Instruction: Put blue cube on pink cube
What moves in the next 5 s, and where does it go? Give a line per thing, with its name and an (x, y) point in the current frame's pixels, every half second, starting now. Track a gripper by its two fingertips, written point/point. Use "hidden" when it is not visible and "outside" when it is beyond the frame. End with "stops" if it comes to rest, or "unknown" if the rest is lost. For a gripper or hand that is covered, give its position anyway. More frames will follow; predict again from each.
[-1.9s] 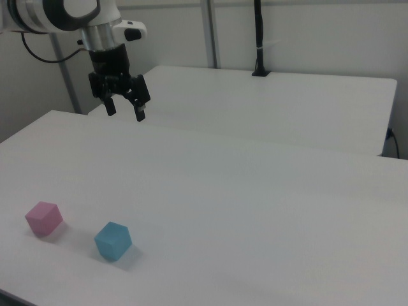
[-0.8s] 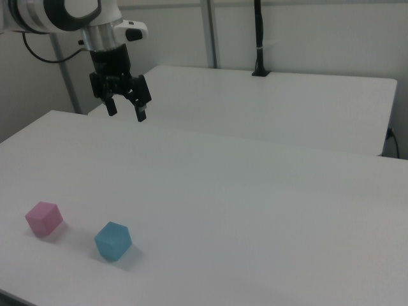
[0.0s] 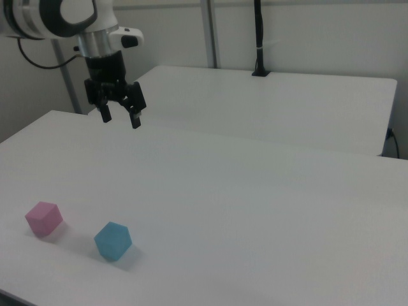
blue cube: (113, 241) (113, 241) (113, 241) (113, 241) (113, 241) (113, 241) (113, 241) (112, 237) (107, 211) (102, 185) (94, 162)
gripper: (138, 128)/(111, 123) (97, 160)/(69, 154) (104, 185)/(76, 179) (113, 215)/(86, 208) (120, 231)/(93, 223) (125, 241)/(98, 233) (123, 249)/(104, 243) (122, 248)/(106, 243) (117, 222)/(100, 217) (113, 172)/(95, 169) (106, 169)/(87, 166)

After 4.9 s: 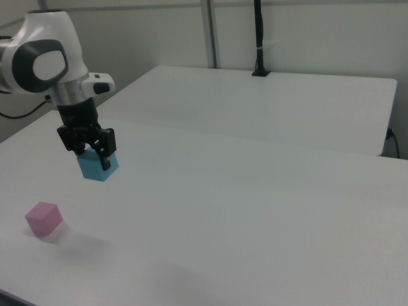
blue cube: (98, 163) (66, 158) (46, 163) (35, 175) (38, 193) (38, 199) (37, 200) stops
gripper: (108, 170)/(90, 167) (76, 164)/(57, 162) (51, 165)/(33, 163) (42, 183)/(27, 180) (45, 200)/(29, 196) (48, 205)/(33, 202) (43, 206)/(27, 203) (44, 207)/(28, 204) (46, 205)/(21, 201) (46, 204)/(21, 200) (35, 182)/(10, 179)

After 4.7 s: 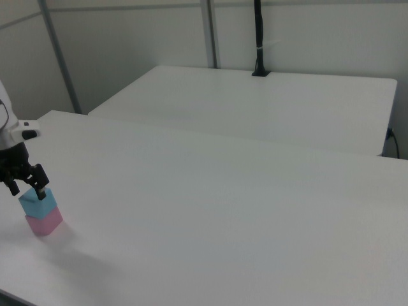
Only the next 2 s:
gripper: (43, 199)/(18, 196) (34, 164)/(8, 161) (72, 121)/(45, 117) (133, 118)/(107, 113) (142, 118)/(117, 113)

